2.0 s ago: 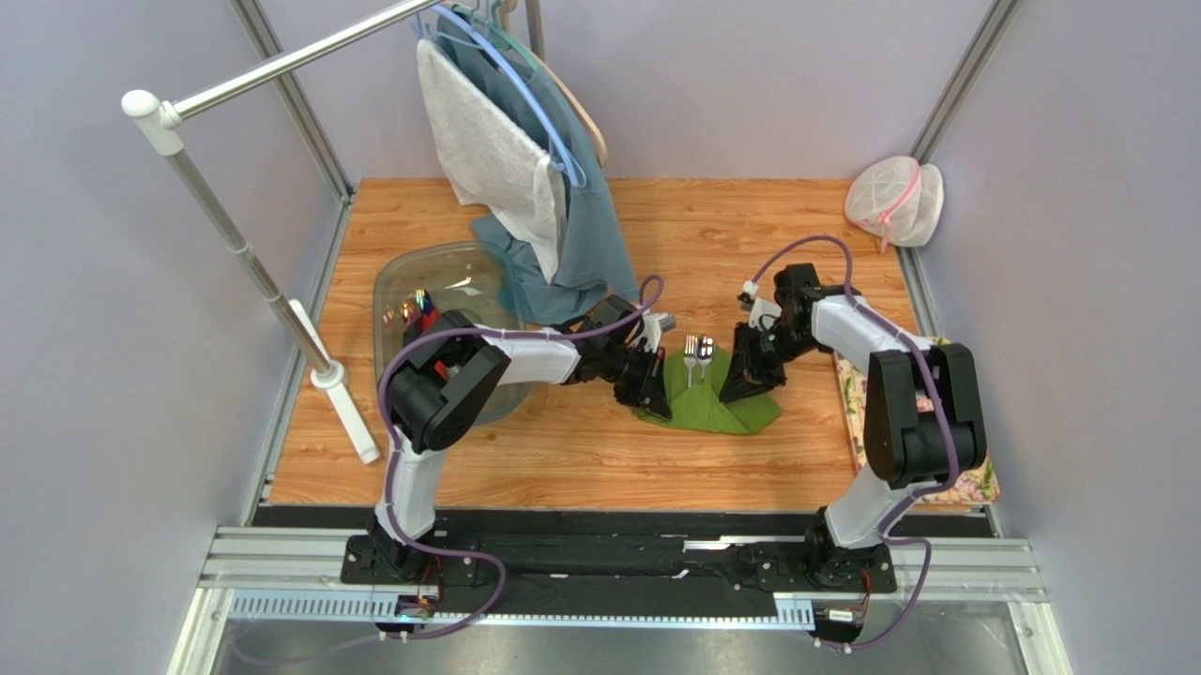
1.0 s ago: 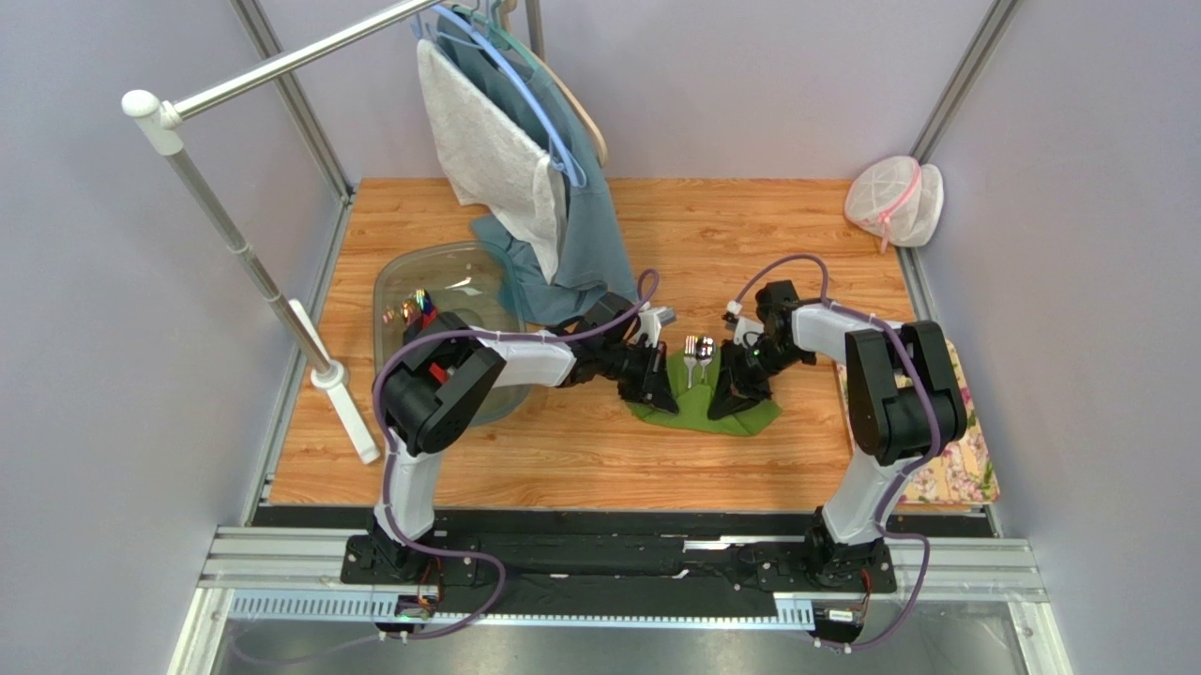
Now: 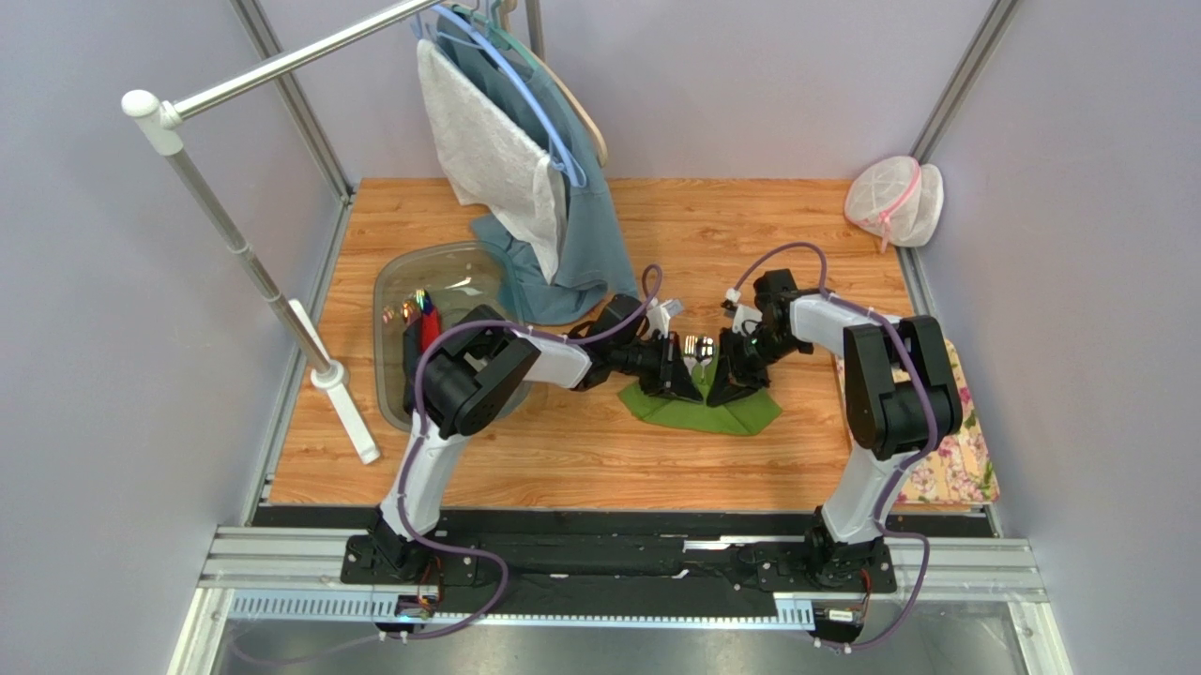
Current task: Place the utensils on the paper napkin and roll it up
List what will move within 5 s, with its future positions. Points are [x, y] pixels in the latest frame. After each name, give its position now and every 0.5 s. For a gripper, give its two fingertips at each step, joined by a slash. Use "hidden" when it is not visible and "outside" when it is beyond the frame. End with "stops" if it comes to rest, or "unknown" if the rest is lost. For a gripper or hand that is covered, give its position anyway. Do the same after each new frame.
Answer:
green paper napkin: [704, 396] [704, 396] [703, 396] [701, 396] [695, 395] [689, 394] [681, 394] stops
robot's left gripper: [703, 398]/[703, 398] [704, 398]/[704, 398] [705, 397]/[705, 397] [705, 396]/[705, 396] [706, 395]/[706, 395] [705, 395]/[705, 395] [706, 395]/[706, 395] [699, 380]/[700, 380] [682, 394]/[682, 394] stops
robot's right gripper: [709, 402]/[711, 402] [711, 395]/[728, 400] [743, 388]/[785, 398] [728, 398]/[766, 414] [714, 385]/[736, 400] [719, 389]/[724, 392] [709, 388]/[710, 389] [708, 388]/[709, 389] [703, 389]/[703, 389] [695, 385]/[696, 386] [688, 384]/[691, 385]

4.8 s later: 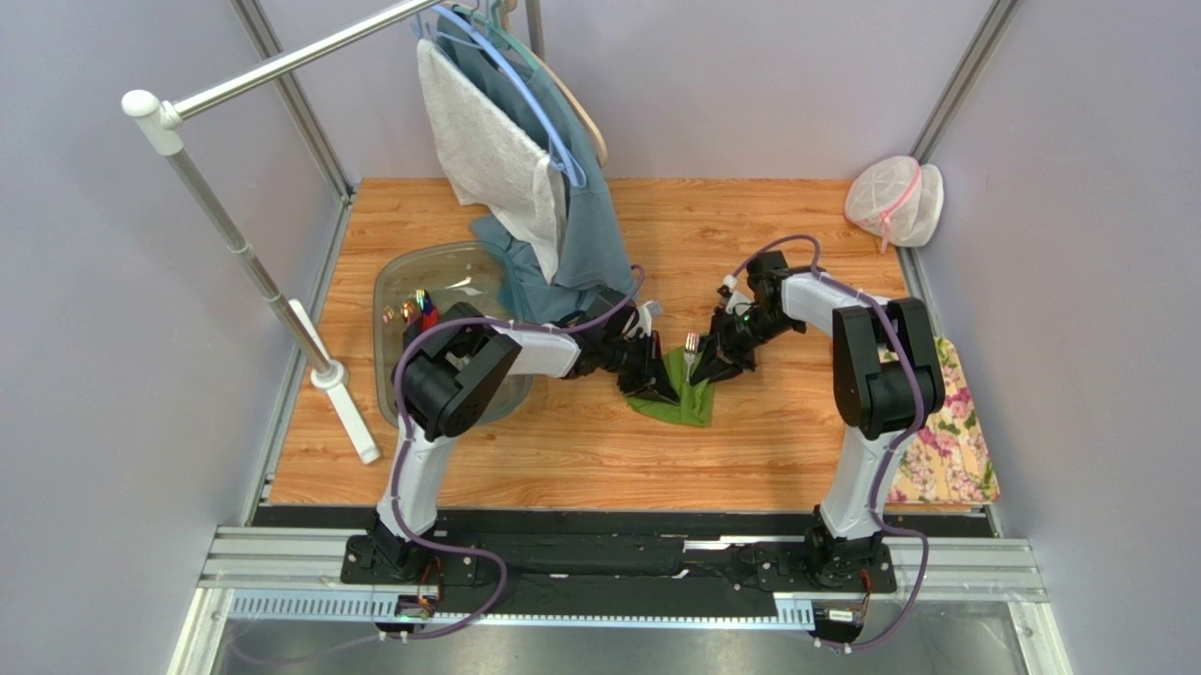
robot's left gripper: [678, 401]/[678, 401] [677, 399]/[677, 399] [645, 388]/[655, 385] [639, 381]/[648, 379] [653, 373]/[661, 374] [693, 393]/[695, 398] [695, 378]/[696, 382] [672, 392]/[672, 392] [663, 389]/[663, 389] [661, 396]/[661, 396] [650, 365]/[666, 379]
robot's right gripper: [692, 382]/[693, 383] [685, 383]/[692, 387] [676, 375]/[695, 387] [676, 373]/[686, 381] [663, 366]/[683, 381] [659, 364]/[684, 384] [658, 364]/[682, 385] [659, 366]/[681, 384] [672, 370]/[678, 375] [685, 393]/[685, 393] [688, 401]/[688, 401]

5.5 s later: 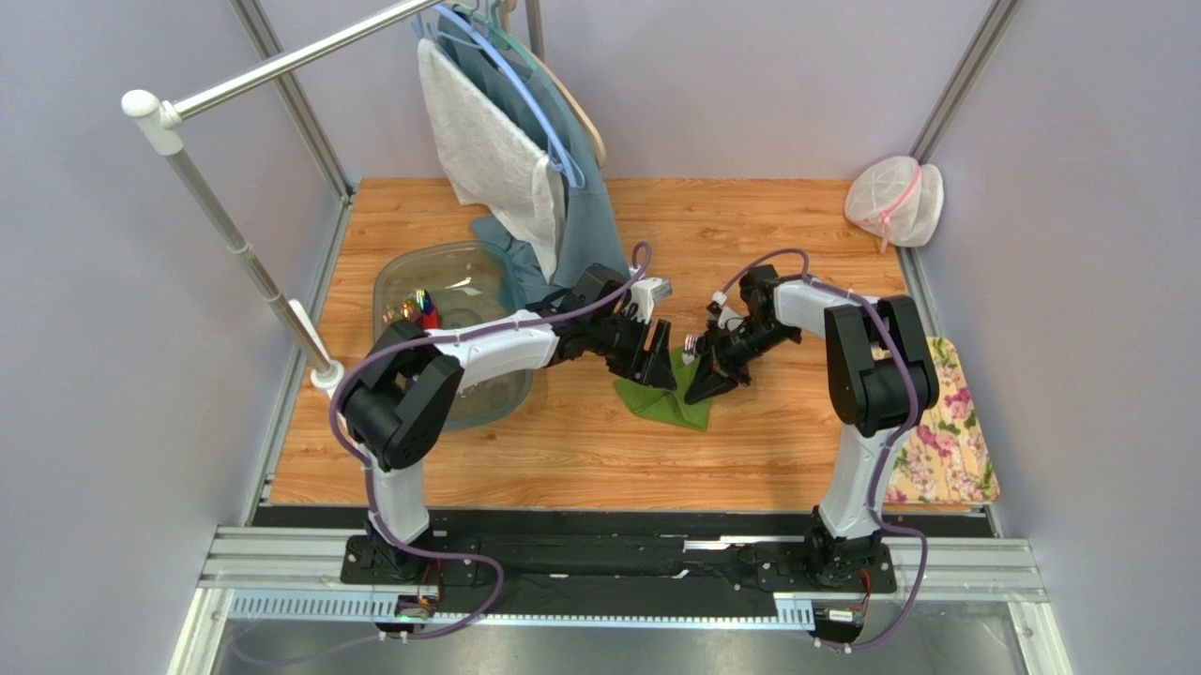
robot's left gripper: [656, 379]/[676, 387] [664, 384]/[673, 386] [664, 377]/[664, 377] [646, 381]/[667, 380] [655, 379]/[669, 377] [663, 374]/[663, 374] [651, 373]/[651, 373] [650, 366]/[656, 367] [667, 382]/[668, 382] [660, 389]/[660, 389] [660, 389]/[660, 389]
robot's right gripper: [687, 399]/[687, 399] [686, 398]/[686, 398] [685, 401]/[685, 401] [682, 408]/[682, 408] [681, 405]/[681, 405] [681, 404]/[681, 404] [678, 408]/[678, 408] [678, 409]/[678, 409] [677, 408]/[678, 409] [675, 367]/[676, 367] [669, 368]/[670, 368]

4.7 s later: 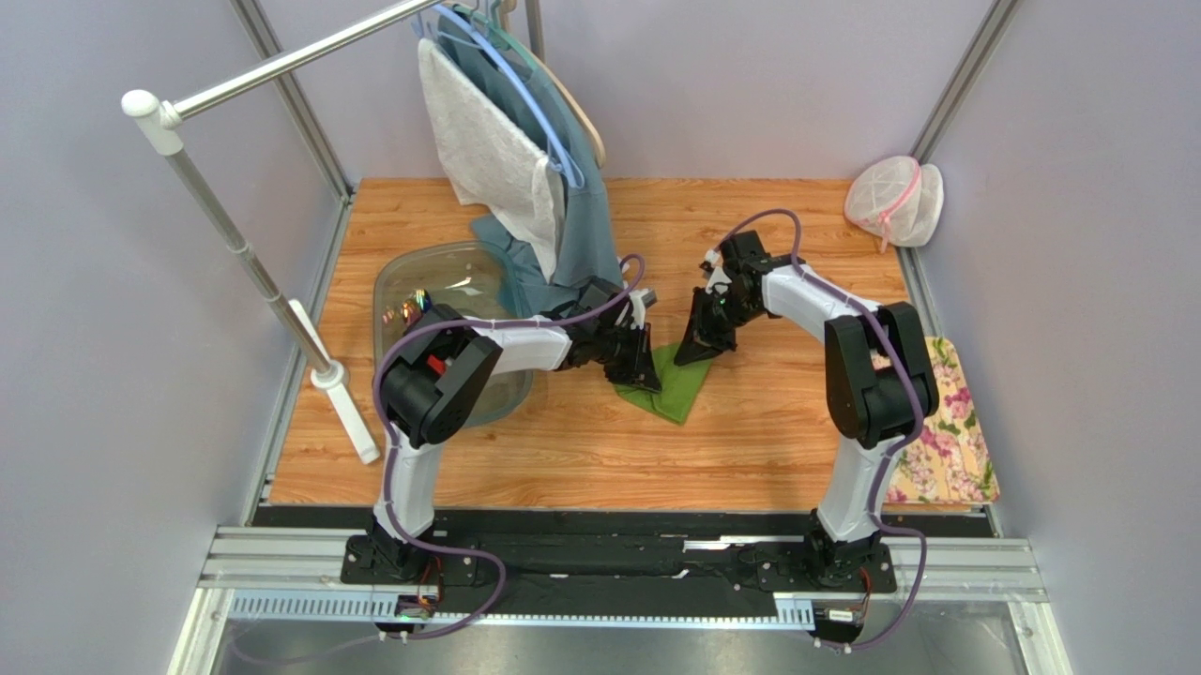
robot's left gripper: [660, 389]/[660, 389] [660, 389]/[660, 389] [667, 384]/[669, 384] [672, 393]/[672, 393] [669, 398]/[669, 398] [670, 394]/[670, 394] [675, 394]/[675, 394] [675, 404]/[675, 404] [678, 396]/[678, 396] [676, 395]/[677, 395] [680, 409]/[680, 409]
robot's right gripper: [676, 361]/[677, 362] [669, 376]/[669, 376] [667, 383]/[667, 383] [667, 392]/[667, 392] [674, 379]/[679, 380] [679, 384]/[679, 384] [677, 389]/[677, 389] [675, 386]/[675, 386] [674, 366]/[678, 367] [678, 386]/[680, 387] [678, 386]/[680, 387]

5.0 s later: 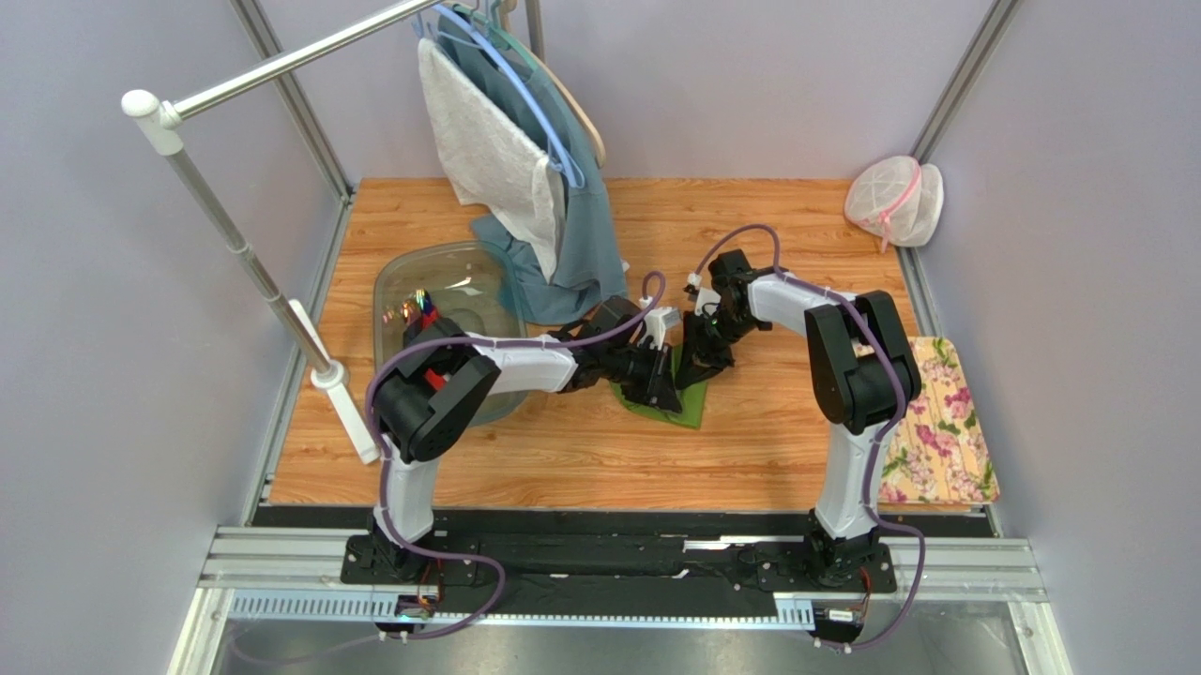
robot's left gripper: [680, 409]/[680, 409] [676, 415]/[676, 415] [676, 398]/[676, 398] [671, 396]/[671, 396] [670, 397]/[670, 397] [660, 395]/[669, 396] [594, 368]/[630, 371] [620, 380]/[647, 377] [637, 379]/[655, 373] [620, 385]/[624, 383] [642, 369]/[642, 369]
robot's right gripper: [678, 386]/[680, 387] [676, 386]/[678, 386] [674, 387]/[676, 387] [676, 351]/[686, 354] [679, 344]/[682, 345] [676, 369]/[677, 369] stops

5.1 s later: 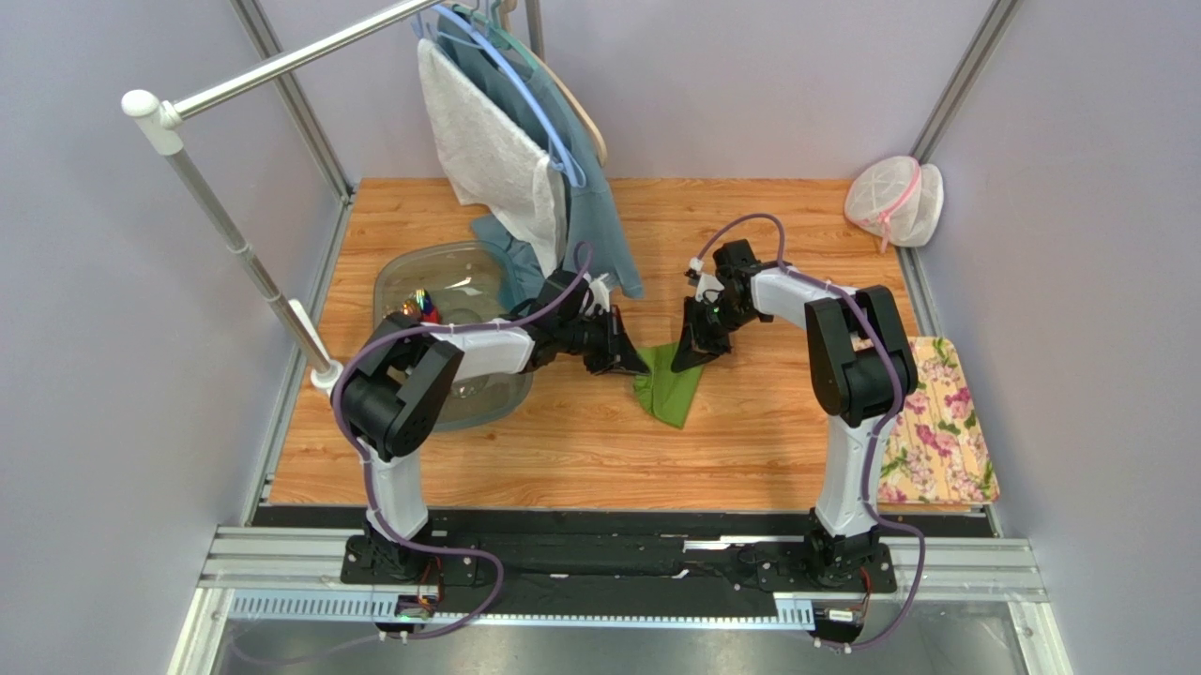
robot's left gripper: [649, 372]/[649, 372] [678, 384]/[678, 384] [676, 400]/[676, 400] [673, 397]/[673, 397] [673, 397]/[673, 397] [672, 396]/[672, 396] [682, 391]/[682, 391] [701, 401]/[701, 401] [702, 409]/[702, 409] stops
robot's right gripper: [675, 370]/[675, 370] [674, 370]/[674, 370] [673, 370]/[673, 370] [682, 339]/[684, 340] [685, 348]/[687, 348] [685, 361]/[686, 361] [684, 361]/[684, 361] [684, 361]/[684, 361] [683, 361]/[683, 361] [695, 329]/[697, 330] [691, 352]/[694, 353]

